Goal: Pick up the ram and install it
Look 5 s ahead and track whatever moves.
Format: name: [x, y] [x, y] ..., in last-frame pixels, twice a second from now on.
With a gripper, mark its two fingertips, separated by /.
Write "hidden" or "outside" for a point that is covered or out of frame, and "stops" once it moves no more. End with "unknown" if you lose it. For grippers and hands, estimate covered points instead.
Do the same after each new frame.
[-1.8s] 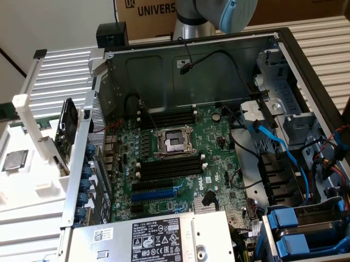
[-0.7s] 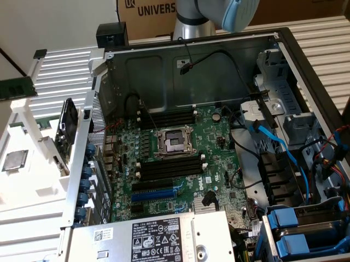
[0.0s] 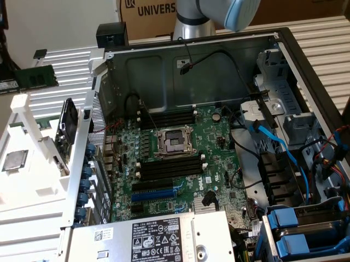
green RAM stick: [11, 81] [26, 78] [42, 75] [59, 71] [69, 70] [79, 68] [90, 67] [98, 65] [106, 62] [113, 60] [121, 57]
gripper: [6, 80]/[8, 76] [22, 76]/[24, 72] [39, 73]/[41, 69] [56, 70]/[57, 66] [67, 68]/[68, 65] [77, 67]/[79, 63] [88, 65]/[89, 61] [96, 63]/[97, 59] [104, 60]/[105, 56] [112, 58]/[112, 54] [119, 55]/[120, 51]

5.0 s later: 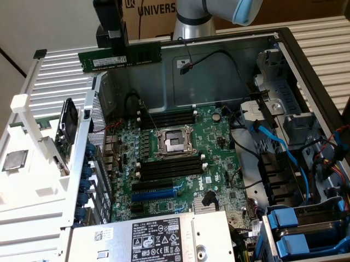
green RAM stick: [121, 57] [133, 57] [144, 58] [156, 58] [161, 59] [162, 61] [163, 64] [164, 66] [165, 67] stops
gripper: [119, 55]/[120, 51] [131, 56]/[132, 52] [143, 56]/[143, 52] [155, 57]/[155, 53] [160, 58]/[160, 54] [161, 60]/[161, 56] [162, 62]/[162, 58] [163, 64]/[163, 60] [164, 66]/[164, 62] stops

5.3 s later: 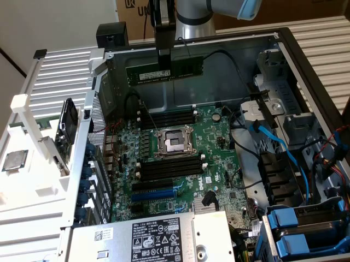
green RAM stick: [165, 71] [165, 72] [165, 72] [165, 71] [166, 75] [166, 80] [166, 86] [167, 93] [167, 101] [168, 109] [168, 116]
gripper: [165, 69]/[165, 65] [165, 70]/[165, 66] [165, 71]/[165, 67] [165, 70]/[165, 66] [165, 74]/[165, 70] [165, 79]/[165, 75] [166, 85]/[166, 81] [166, 92]/[166, 88] [167, 100]/[167, 96] [167, 107]/[167, 104] [167, 114]/[167, 111]

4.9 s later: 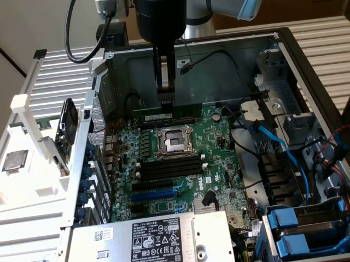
green RAM stick: [168, 115] [168, 120] [168, 124] [169, 129] [169, 134] [169, 139] [169, 144] [170, 148] [170, 152] [170, 156] [170, 158]
gripper: [167, 113]/[167, 110] [168, 118]/[168, 115] [168, 123]/[168, 120] [168, 128]/[168, 125] [168, 133]/[168, 130] [169, 139]/[169, 136] [169, 144]/[169, 141] [169, 148]/[169, 145] [170, 151]/[170, 148] [171, 155]/[171, 151] [171, 157]/[171, 154]

